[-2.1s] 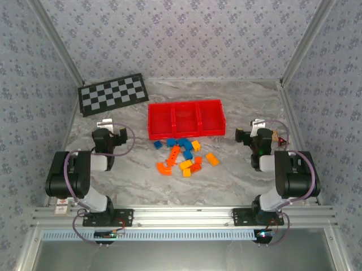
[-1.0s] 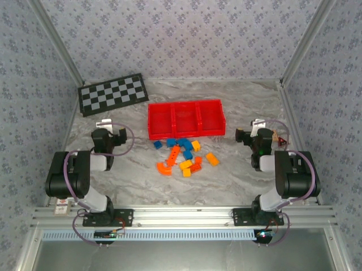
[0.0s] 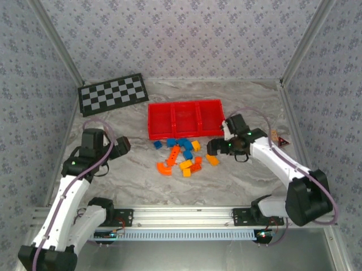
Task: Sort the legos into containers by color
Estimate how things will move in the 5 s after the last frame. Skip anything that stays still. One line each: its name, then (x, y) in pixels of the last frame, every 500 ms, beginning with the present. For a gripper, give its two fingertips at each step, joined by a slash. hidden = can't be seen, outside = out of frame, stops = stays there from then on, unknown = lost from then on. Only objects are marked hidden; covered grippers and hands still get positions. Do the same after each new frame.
long yellow lego brick: (212, 159) (212, 159) (212, 159) (213, 159) (212, 155) (211, 137) (211, 118) stops
robot's left gripper: (105, 151)/(124, 143) (106, 155)/(125, 148) (105, 156)/(125, 149) (105, 156)/(125, 149) (104, 156)/(124, 149) (103, 156)/(123, 150) (107, 157)/(126, 151) stops
robot's right gripper: (211, 150)/(230, 150) (207, 164)/(222, 159) (207, 161)/(219, 156) (208, 161)/(217, 156) (209, 161)/(214, 158) (207, 130)/(212, 128) (208, 119)/(213, 118) (206, 118)/(214, 116) (206, 118)/(215, 116) (201, 133)/(216, 132) (192, 147)/(206, 143)

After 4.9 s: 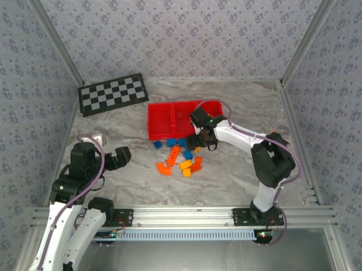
small yellow lego brick: (196, 146) (196, 146) (197, 146) (198, 146) (199, 146) (201, 142) (205, 132) (209, 122) (212, 119) (212, 126) (212, 126)
robot's right gripper: (192, 146)/(206, 142) (193, 148)/(204, 143) (195, 147)/(203, 144) (197, 147)/(205, 144) (197, 147)/(204, 144) (198, 145)/(203, 143) (210, 121)/(215, 120) (206, 114)/(211, 114) (205, 116)/(212, 115) (205, 122)/(216, 121) (196, 152)/(215, 151)

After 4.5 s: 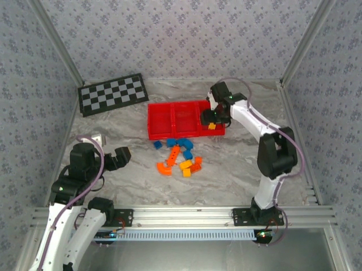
small yellow lego brick: (187, 172) hidden hidden hidden hidden hidden hidden hidden (185, 174) (188, 164) (206, 116)
robot's right gripper: (204, 122)/(216, 121) (195, 152)/(215, 151) (176, 176)/(195, 175) (173, 179)/(189, 177) (176, 176)/(190, 174) (177, 176)/(190, 172) (178, 175)/(191, 169) (179, 174)/(189, 168) (180, 173)/(186, 168) (184, 162)/(190, 159) (202, 114)/(208, 113)

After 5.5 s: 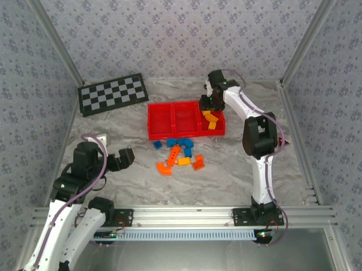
robot's left gripper: (111, 156)/(131, 152) (111, 156)/(131, 152) (115, 156)/(134, 153) (150, 160)/(168, 170) (177, 158)/(187, 174) (178, 162)/(184, 179) (179, 158)/(184, 173) (181, 156)/(185, 169) (182, 155)/(185, 166) (183, 158)/(185, 164) (183, 157)/(185, 163)
robot's right gripper: (203, 109)/(209, 109) (201, 108)/(210, 109) (205, 112)/(219, 112) (221, 131)/(241, 131) (238, 130)/(259, 133) (239, 131)/(259, 134) (242, 130)/(262, 135) (243, 130)/(263, 136) stops

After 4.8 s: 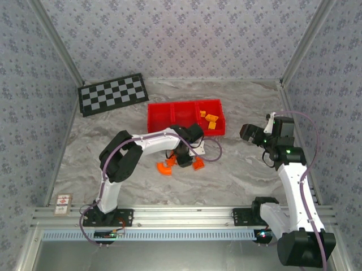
robot's left gripper: (183, 158)/(185, 163) (186, 145)/(189, 150) (209, 104)/(213, 108) (202, 108)/(207, 110) (208, 107)/(215, 108) (206, 104)/(221, 107) (183, 109)/(202, 114) (138, 138)/(159, 143) (120, 153)/(142, 156) stops
robot's right gripper: (245, 129)/(264, 136) (246, 129)/(265, 137) (247, 130)/(265, 139) (247, 132)/(265, 140) (247, 132)/(265, 141) (245, 133)/(262, 143) (226, 143)/(243, 150) (207, 152)/(226, 161) (191, 158)/(207, 166) (194, 159)/(208, 166) (192, 161)/(204, 165)

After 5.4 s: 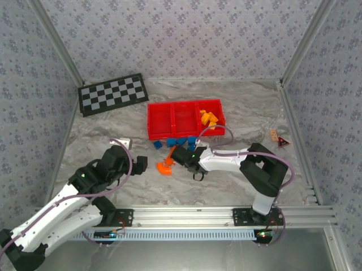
robot's right gripper: (194, 161)/(204, 164) (197, 159)/(207, 160) (193, 133)/(203, 132) (176, 114)/(185, 111) (180, 122)/(189, 118) (178, 120)/(190, 114) (188, 128)/(203, 123) (186, 146)/(201, 139) (187, 155)/(200, 147) (189, 154)/(199, 148) (187, 150)/(193, 146)

